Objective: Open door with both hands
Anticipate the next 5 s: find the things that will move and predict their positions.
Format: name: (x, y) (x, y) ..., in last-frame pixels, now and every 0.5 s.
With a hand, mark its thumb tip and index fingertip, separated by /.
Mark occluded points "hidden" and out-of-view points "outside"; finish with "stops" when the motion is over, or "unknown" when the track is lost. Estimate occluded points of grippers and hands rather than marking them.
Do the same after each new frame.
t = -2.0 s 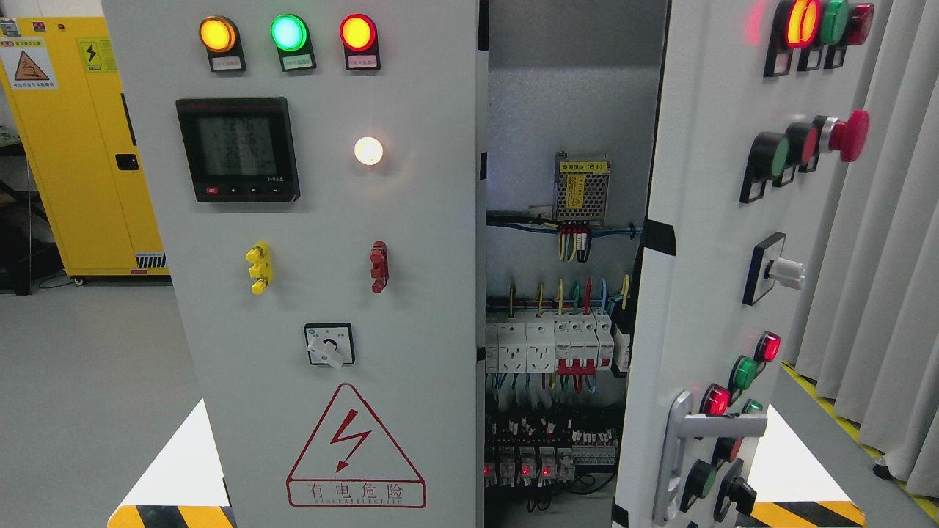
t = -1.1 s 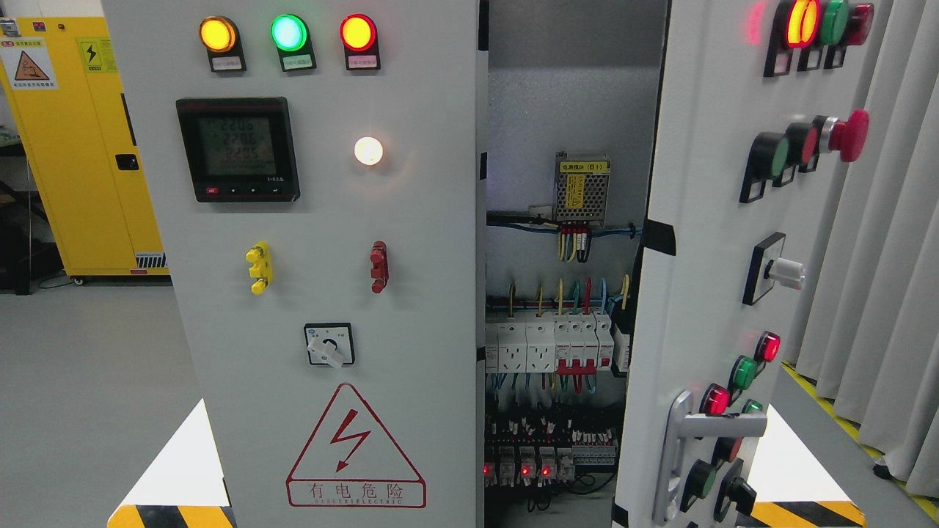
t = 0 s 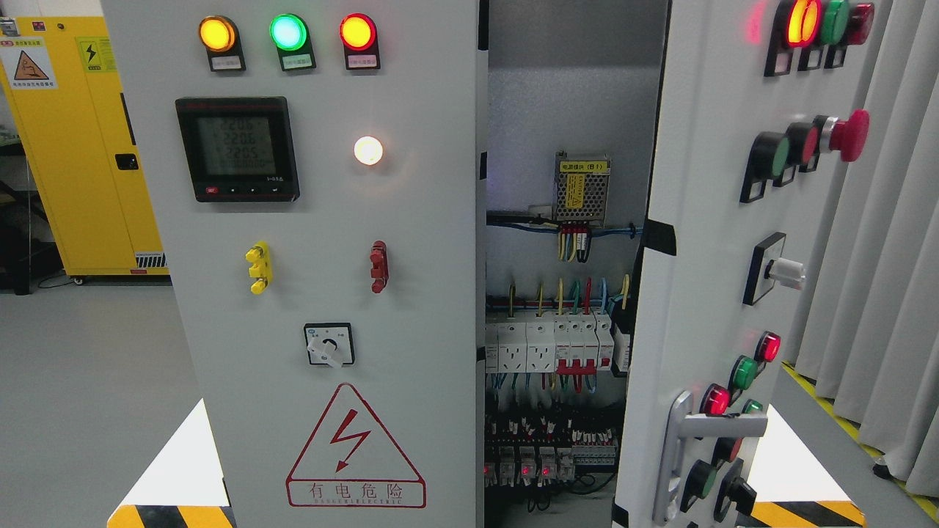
grey cabinet door with buttons and handle: (741, 264) (741, 264) (741, 264) (741, 264) (741, 264) (741, 264) (741, 264) (741, 264) (741, 264) (751, 264) (791, 265)
left robot hand: outside outside outside (305, 527)/(418, 500) (322, 460)/(434, 415) (359, 374)/(478, 339) (410, 298)/(529, 276) (480, 273)/(593, 256) (553, 263)/(659, 248) (623, 260)/(725, 249) (681, 267)/(786, 261)

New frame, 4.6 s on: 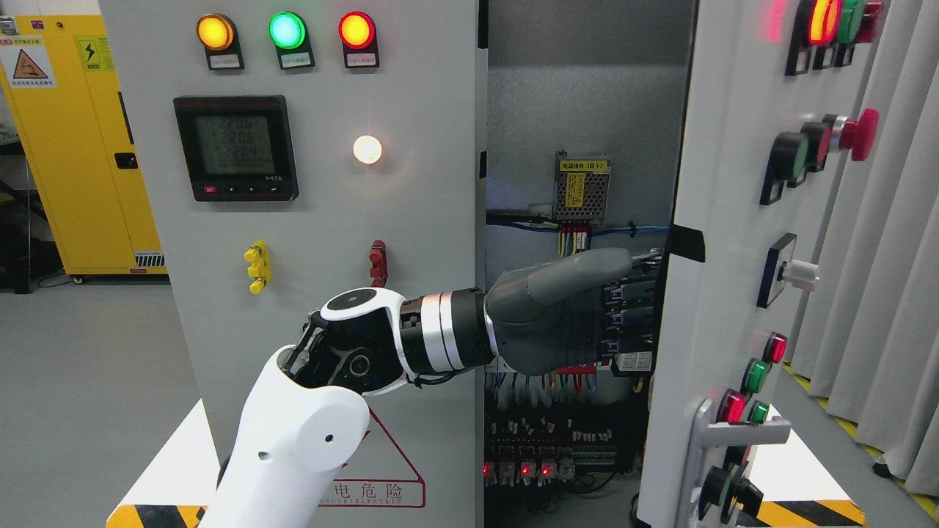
grey cabinet door with buttons and handle: (754, 264) (796, 266) (836, 267) (858, 270) (865, 271) (871, 274) stops
left robot hand: (629, 261)/(732, 251) (687, 267)/(792, 262) (747, 272)/(852, 272) (822, 269)/(906, 265) (889, 287)/(935, 279) (932, 314)/(937, 297) (937, 344)/(937, 314) (937, 341)/(937, 315) (828, 355)/(866, 332) (630, 443)/(704, 415) (506, 527)/(577, 499)

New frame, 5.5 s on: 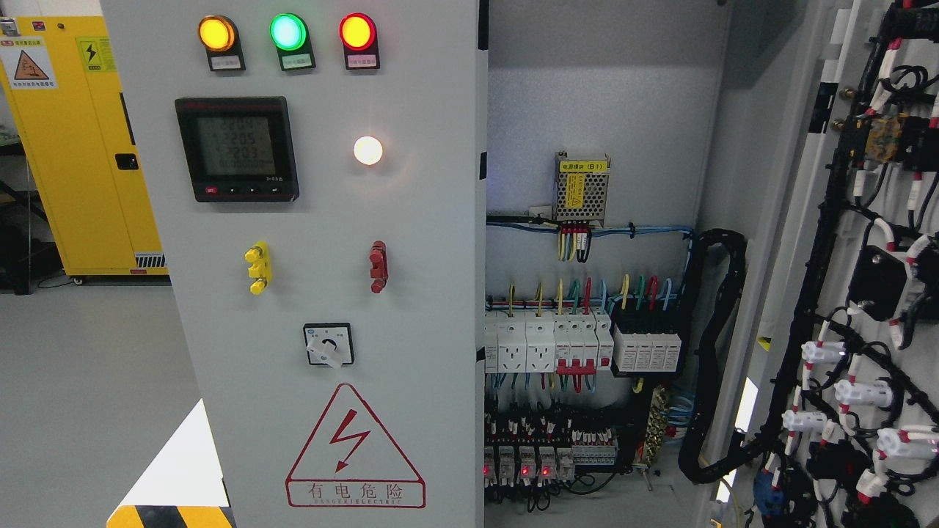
right robot hand: outside outside outside outside outside outside outside (492, 496)/(517, 441) (483, 417)/(511, 333) (476, 372)/(501, 300) (469, 328)/(491, 268)

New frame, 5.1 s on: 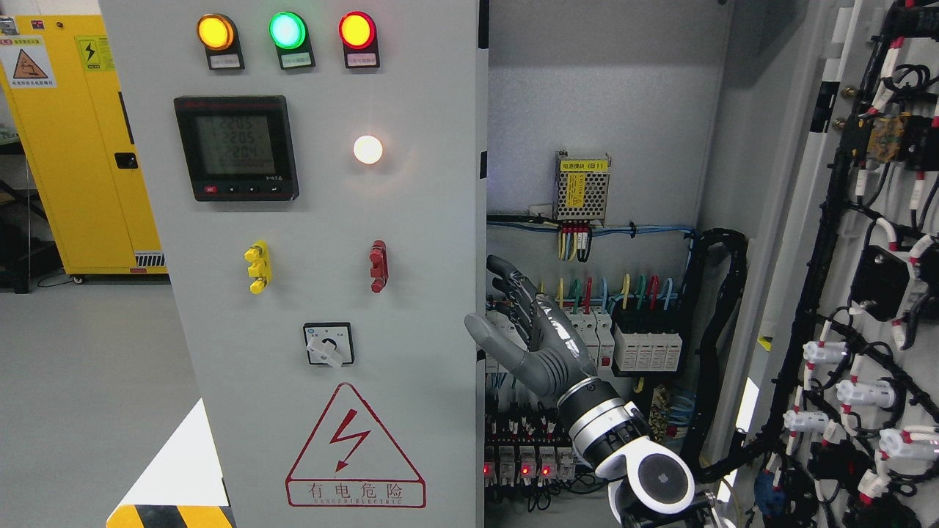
grey cabinet door with meter and warning sign: (320, 261) (320, 261) (320, 261) (320, 261) (320, 261) (320, 261) (320, 261) (320, 261) (317, 261) (311, 261) (189, 263)
right robot hand: (468, 318)/(489, 261) (474, 308)/(481, 260) (483, 301)/(470, 257) (490, 292)/(462, 254) (493, 292)/(458, 257) (493, 295)/(455, 260) (494, 297)/(452, 263) (499, 294)/(451, 263) (501, 297)/(449, 264) (500, 302)/(446, 265) (507, 318)/(447, 278)

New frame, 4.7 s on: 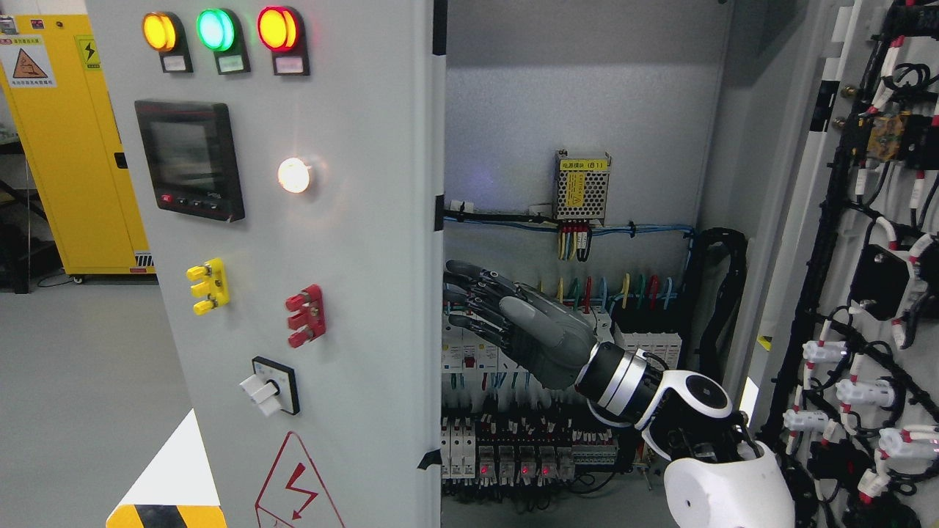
grey cabinet door with meter and warning sign: (291, 263) (118, 264) (95, 273) (83, 279) stops
right robot hand: (502, 302)/(446, 265) (511, 328)/(448, 286) (437, 432)/(384, 379) (367, 507)/(314, 470) (326, 527)/(267, 522) outside outside outside outside outside outside

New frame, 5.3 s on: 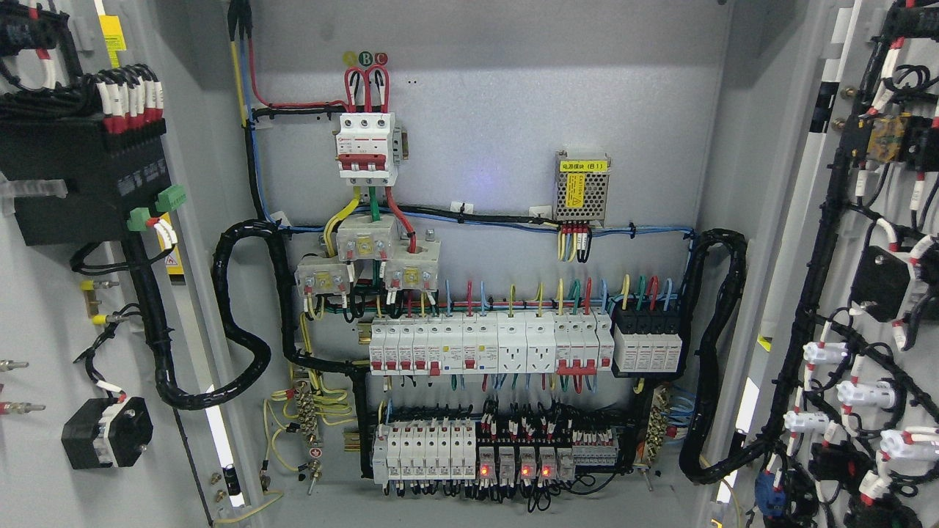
grey cabinet door with buttons and handle: (873, 274) (873, 274) (873, 274) (873, 274) (873, 274) (874, 274) (876, 274) (880, 274) (884, 274) (889, 272) (892, 271)
grey cabinet door with meter and warning sign: (82, 279) (82, 279) (82, 279) (82, 279) (82, 279) (82, 279) (82, 279) (78, 279) (71, 278) (64, 277) (60, 276)

